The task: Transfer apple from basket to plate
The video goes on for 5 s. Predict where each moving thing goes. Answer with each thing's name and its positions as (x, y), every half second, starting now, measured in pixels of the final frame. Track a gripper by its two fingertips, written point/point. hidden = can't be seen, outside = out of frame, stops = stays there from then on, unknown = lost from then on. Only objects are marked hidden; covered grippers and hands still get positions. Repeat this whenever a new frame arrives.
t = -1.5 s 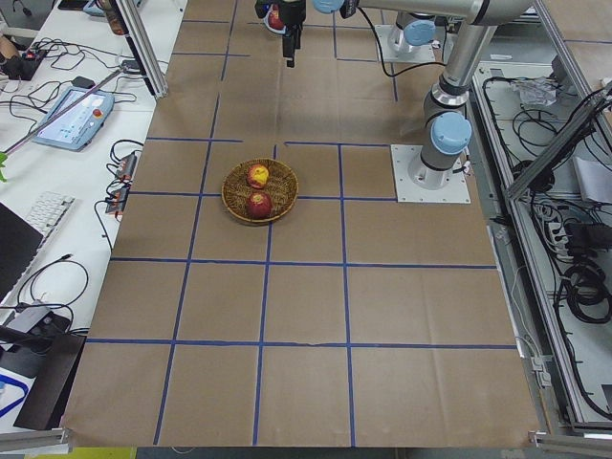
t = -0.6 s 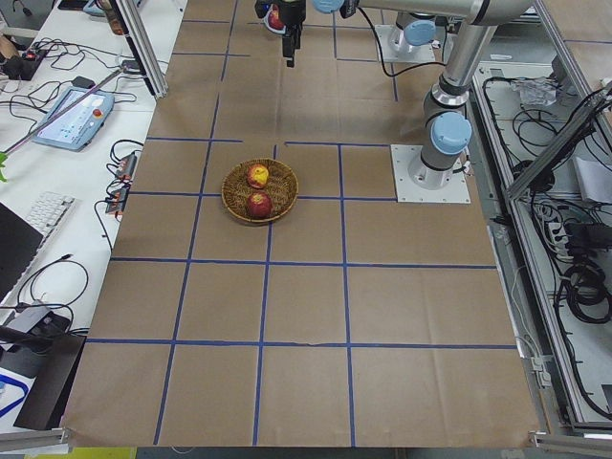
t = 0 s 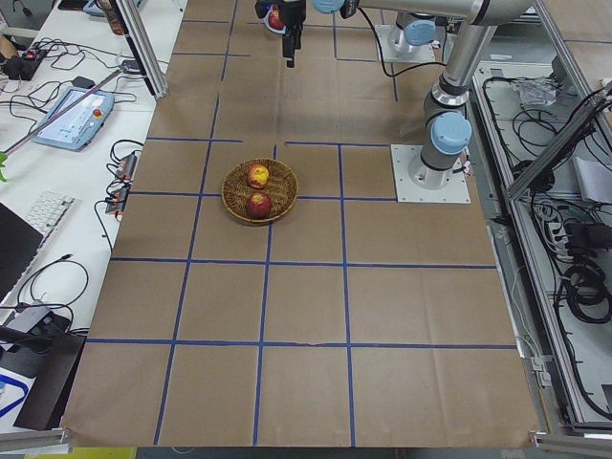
red-yellow apple: (257, 176) (257, 176) (257, 176) (257, 176) (257, 176) (257, 176) (257, 174) (259, 161) (266, 128) (272, 96) (274, 90)
robot's left gripper: (291, 68)/(297, 51) (292, 76)/(301, 59) (293, 107)/(303, 89) (288, 147)/(298, 128) (272, 174)/(282, 155) (259, 185)/(269, 166) (252, 186)/(262, 169) (254, 163)/(259, 152) (259, 108)/(262, 98) (269, 95)/(272, 87) (272, 95)/(275, 87)

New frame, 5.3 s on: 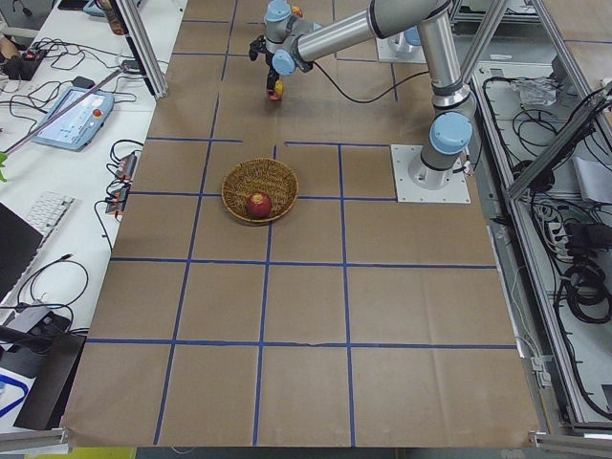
red-yellow apple: (274, 90) (274, 90) (274, 90) (274, 90) (274, 90) (274, 90) (274, 89) (273, 78) (267, 48) (262, 17) hidden
robot's left gripper: (272, 95)/(276, 80) (270, 77)/(276, 61) (292, 76)/(299, 58) (298, 83)/(304, 64) (294, 88)/(300, 69) stops
robot's right gripper: outside outside outside (280, 21)/(283, 7) (272, 64)/(276, 49) (270, 90)/(274, 75) (276, 96)/(279, 81) (273, 93)/(276, 84) (263, 75)/(266, 66) (260, 26)/(262, 17) outside

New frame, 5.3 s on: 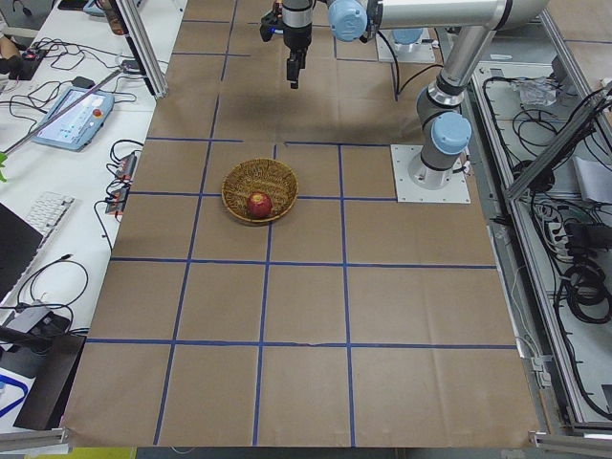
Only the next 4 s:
robot's right gripper: outside outside (283, 5)/outside (283, 6)/outside (282, 3)/outside outside outside outside outside

